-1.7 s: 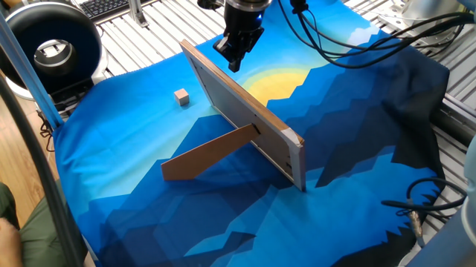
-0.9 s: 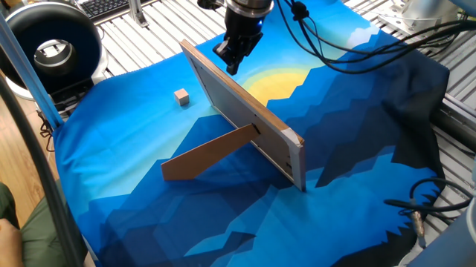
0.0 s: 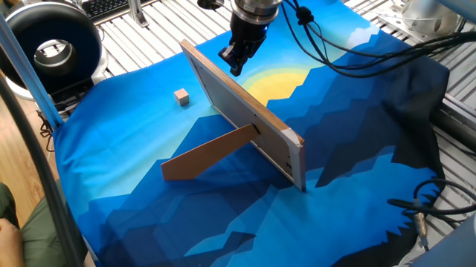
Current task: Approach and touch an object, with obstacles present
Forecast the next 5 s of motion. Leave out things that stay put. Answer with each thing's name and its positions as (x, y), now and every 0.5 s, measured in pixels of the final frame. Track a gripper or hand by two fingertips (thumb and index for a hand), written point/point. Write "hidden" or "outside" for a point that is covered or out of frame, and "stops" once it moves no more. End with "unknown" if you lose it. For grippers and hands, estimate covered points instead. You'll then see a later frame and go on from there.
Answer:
gripper: (230, 73)/(231, 73) (227, 77)/(227, 77) (239, 71)/(240, 71) (254, 71)/(254, 71) (255, 73)/(256, 73) (254, 72)/(254, 72) (249, 70)/(250, 70) (250, 76)/(251, 76) (255, 77)/(256, 77) (242, 73)/(243, 72) (231, 74)/(231, 74)

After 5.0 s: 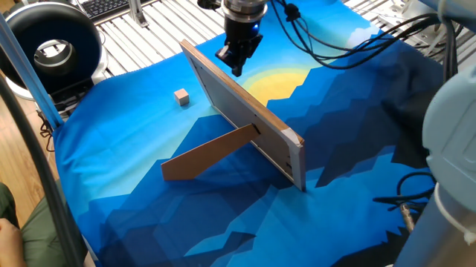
gripper: (230, 74)/(231, 74) (230, 73)/(231, 73) (221, 64)/(222, 63) (207, 61)/(208, 61) (203, 61)/(204, 61) (196, 63)/(197, 62) (186, 69)/(186, 69) (179, 76)/(180, 76) (179, 79)/(180, 79) (179, 84)/(179, 84) (181, 85)/(181, 85)

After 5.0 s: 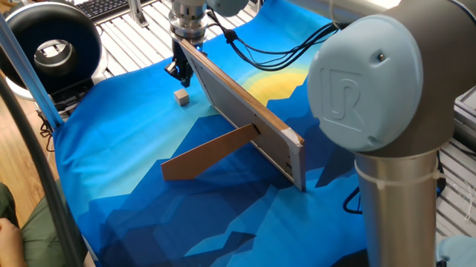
gripper: (181, 85)/(181, 85) (182, 86)/(182, 85) (179, 88)/(180, 88) (179, 89)/(180, 89) (175, 93)/(175, 93) (173, 94)/(173, 94) (183, 80)/(184, 80) (199, 67)/(199, 67) (220, 66)/(221, 66) (230, 73)/(230, 72) (221, 74)/(221, 73)

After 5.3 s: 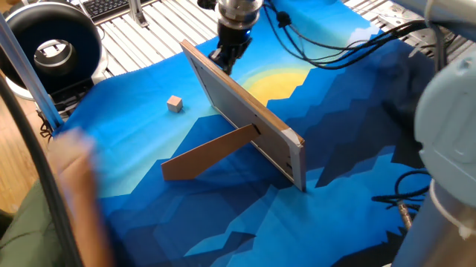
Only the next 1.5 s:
larger pale wooden block: (68, 148) (103, 100) hidden hidden
human hand: (58, 159)/(83, 144) (90, 108)/(118, 95) outside outside
gripper: (223, 73)/(224, 73) (248, 71)/(248, 71) (261, 72)/(261, 72) (263, 76)/(264, 75)

